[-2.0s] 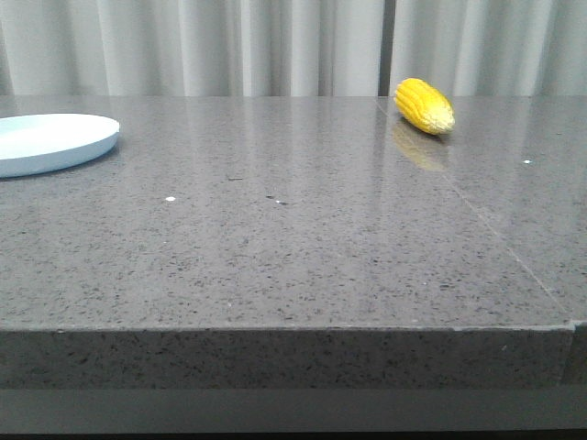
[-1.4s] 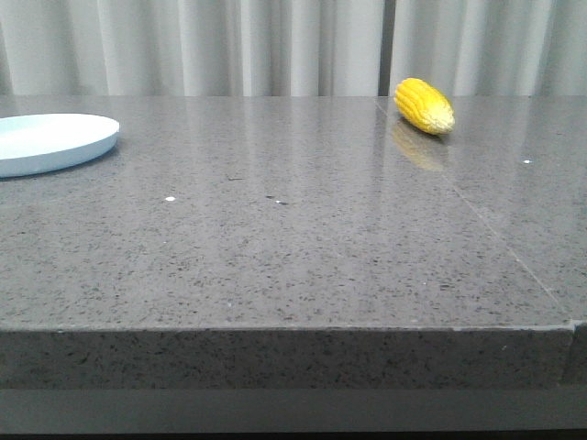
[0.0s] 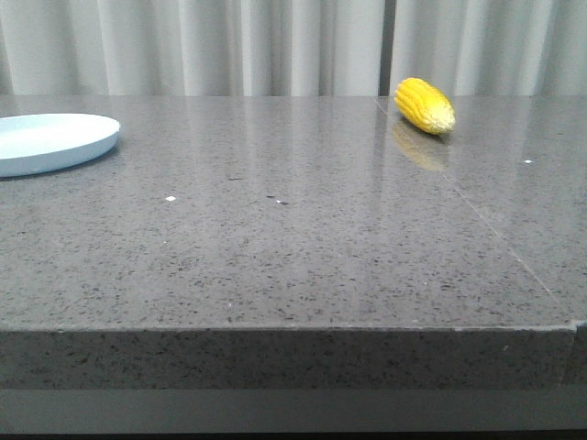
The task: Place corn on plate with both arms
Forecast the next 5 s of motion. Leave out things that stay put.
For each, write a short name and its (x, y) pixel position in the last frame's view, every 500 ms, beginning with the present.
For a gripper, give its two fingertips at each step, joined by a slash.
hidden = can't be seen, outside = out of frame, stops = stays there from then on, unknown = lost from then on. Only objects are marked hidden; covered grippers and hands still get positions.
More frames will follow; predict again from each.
light blue plate: (26, 145) (26, 145) (26, 145) (26, 145) (53, 134) (87, 120) (120, 107) (260, 111) (271, 166) stops
robot's left gripper: outside outside outside outside outside outside outside/(2, 67) (188, 49)/(189, 49) (191, 104)/(208, 100) outside outside
robot's right gripper: outside outside outside outside outside outside outside outside outside outside (518, 23)/outside

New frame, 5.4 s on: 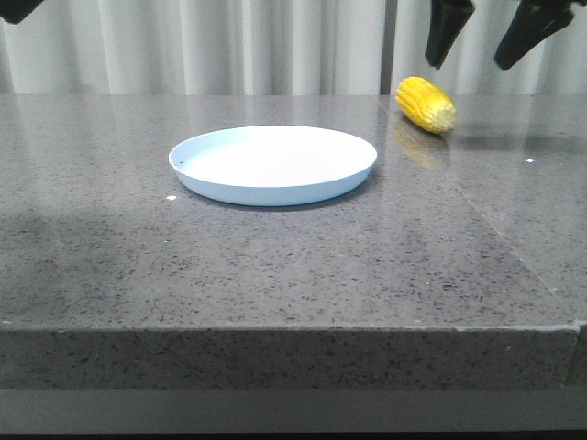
yellow corn cob: (425, 106) (427, 91) (429, 76) hidden (289, 52) (276, 122) (281, 141) stops
robot's right gripper: (443, 60)/(500, 63) (403, 116)/(449, 119) (414, 86)/(443, 89) outside (282, 45)/(321, 53) (262, 148)/(300, 154) (267, 58)/(331, 70) outside outside outside outside

